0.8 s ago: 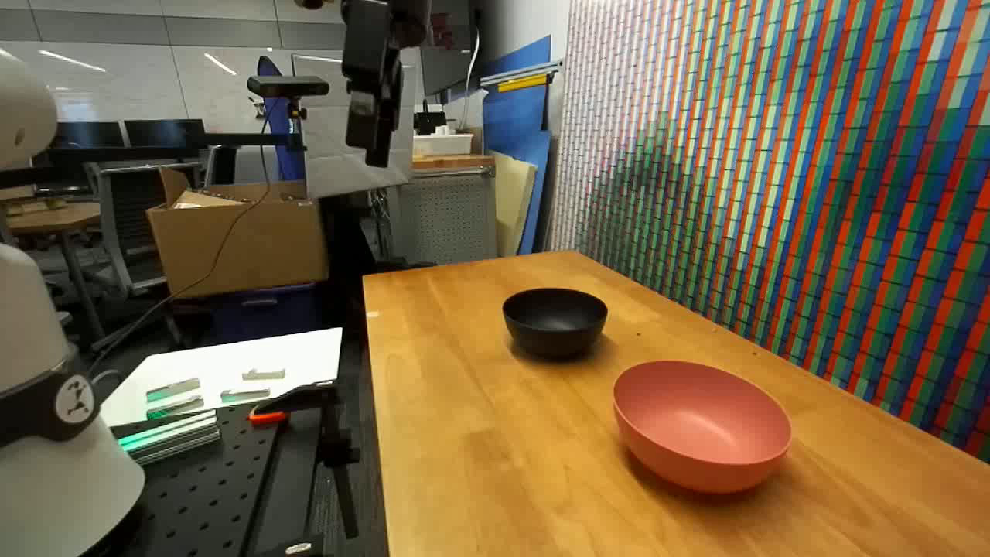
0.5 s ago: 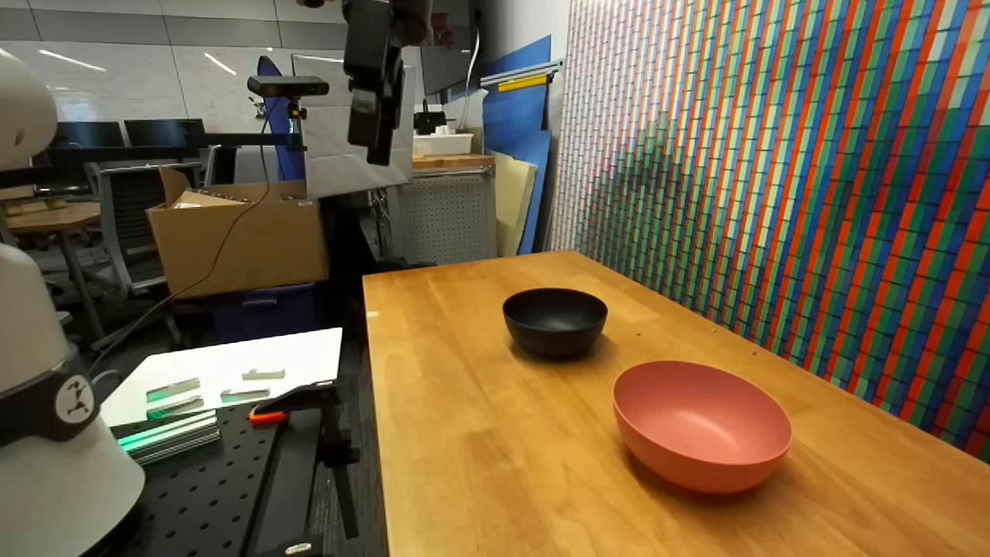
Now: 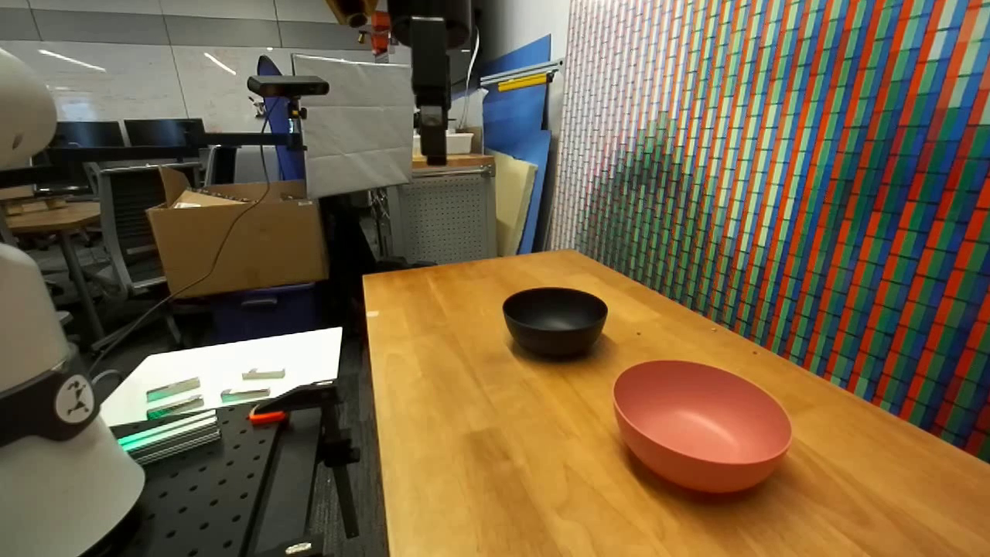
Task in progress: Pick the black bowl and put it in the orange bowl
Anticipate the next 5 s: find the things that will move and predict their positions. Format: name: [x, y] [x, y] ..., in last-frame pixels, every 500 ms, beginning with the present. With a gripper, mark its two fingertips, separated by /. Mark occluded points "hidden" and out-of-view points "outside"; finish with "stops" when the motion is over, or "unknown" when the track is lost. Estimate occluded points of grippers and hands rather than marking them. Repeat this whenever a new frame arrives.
black bowl: [555, 322] [555, 322] [555, 322] [555, 322] [553, 323] [549, 323] [567, 309] [612, 288] [664, 289] [689, 318] [685, 340]
gripper: [435, 156]/[438, 167] [544, 196]/[534, 192] [562, 286]/[551, 272] [567, 333]/[556, 317] [556, 361]/[547, 349] [556, 355]/[554, 352] [572, 327]/[570, 326] [626, 292]/[625, 291] [685, 291]/[684, 290] [693, 345]/[692, 343] [659, 380]/[659, 378]

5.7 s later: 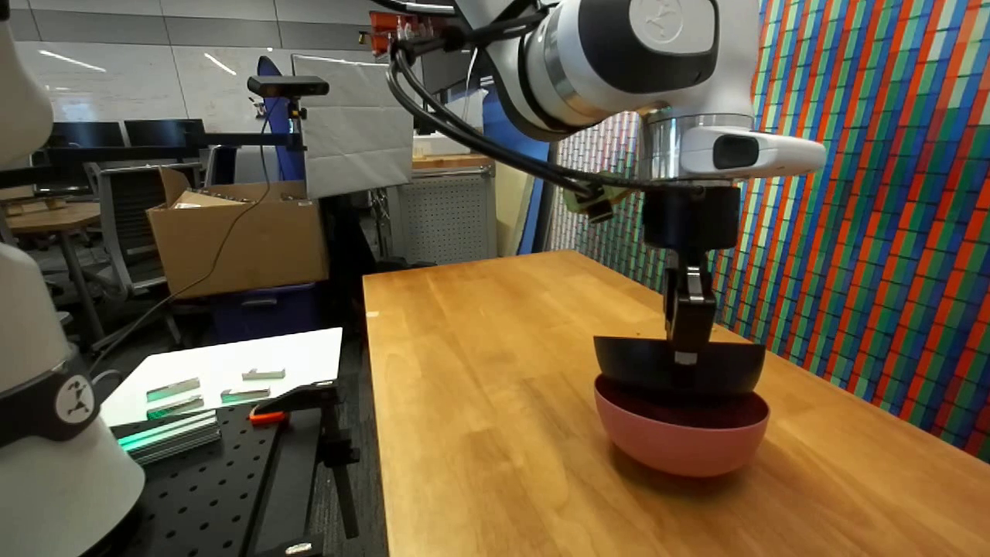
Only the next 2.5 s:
black bowl: [679, 371] [677, 384] [675, 397] stops
gripper: [684, 389]/[683, 387] [688, 397]/[684, 387] [668, 279]/[656, 260] [585, 143]/[565, 137] [565, 90]/[534, 100] [566, 87]/[533, 99]

